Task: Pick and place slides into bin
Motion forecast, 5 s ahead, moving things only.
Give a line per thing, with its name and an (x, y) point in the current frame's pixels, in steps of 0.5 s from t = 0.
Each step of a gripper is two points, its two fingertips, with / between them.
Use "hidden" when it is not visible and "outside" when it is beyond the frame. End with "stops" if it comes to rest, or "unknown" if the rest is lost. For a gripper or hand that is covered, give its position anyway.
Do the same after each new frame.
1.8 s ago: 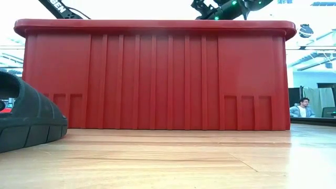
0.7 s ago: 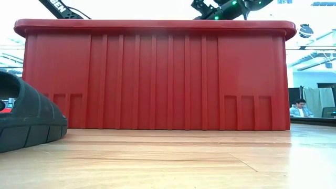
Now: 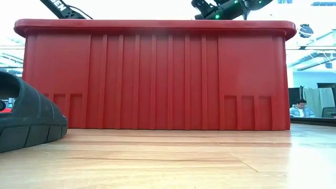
robot's left gripper: (109, 98)/(107, 103) (110, 98)/(108, 102) (114, 85)/(111, 90) (115, 65)/(113, 70) (110, 48)/(109, 54) (111, 17)/(109, 23) outside/(107, 0) outside outside outside outside
robot's right gripper: (177, 33)/(178, 33) (177, 33)/(178, 33) (177, 33)/(178, 33) (175, 30)/(176, 30) (170, 23)/(172, 23) outside/(173, 1) outside outside outside outside outside

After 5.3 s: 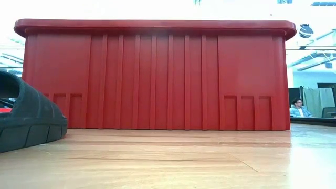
black slide sandal: (26, 114) (26, 114) (26, 117) (25, 119) (22, 120) (21, 120) (20, 120) (25, 87) (40, 50) (61, 9) (83, 3)
robot's left gripper: outside (21, 81)/outside (44, 92)/(21, 106) (44, 84)/(26, 98) (34, 104)/(21, 119) (27, 110)/(22, 115) (21, 113)/(20, 113) (31, 97)/(31, 97) (38, 54)/(38, 54) outside outside

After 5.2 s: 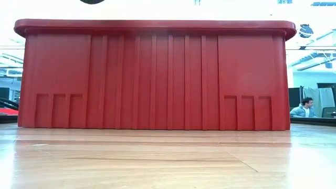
black slide sandal: (92, 1) (90, 5) (94, 14) (99, 26) hidden hidden hidden hidden hidden hidden hidden
robot's left gripper: outside outside (107, 18)/(107, 19) (113, 34)/(113, 35) (119, 60)/(119, 60) (116, 78)/(116, 78) (109, 91)/(109, 91) (108, 90)/(107, 91) (106, 89)/(104, 92) (107, 86)/(104, 92) (107, 86)/(105, 93)
robot's right gripper: outside outside (168, 12)/(169, 15) (173, 26)/(174, 27) (176, 30)/(177, 31) (178, 32)/(179, 33) stops

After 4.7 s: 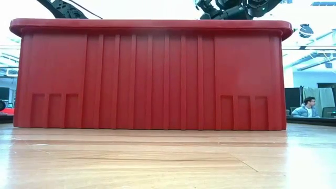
robot's left gripper: (106, 87)/(103, 93) (107, 85)/(105, 92) (107, 85)/(104, 92) (108, 83)/(106, 90) (105, 77)/(103, 85) (104, 74)/(102, 81) (105, 64)/(104, 71) (102, 33)/(102, 34) (104, 5)/outside (97, 2)/outside outside
robot's right gripper: (179, 33)/(179, 34) (179, 33)/(179, 34) (179, 33)/(180, 34) (179, 33)/(180, 34) (179, 33)/(179, 34) (178, 31)/(178, 33) (175, 26)/(175, 28) (173, 9)/(172, 14) outside outside outside

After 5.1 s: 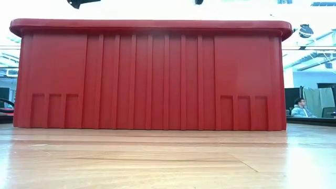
robot's left gripper: outside (97, 3)/outside outside outside outside outside outside outside (76, 7)/outside stops
robot's right gripper: outside outside outside outside outside outside outside outside outside (253, 17)/(248, 24) (251, 24)/(247, 31)

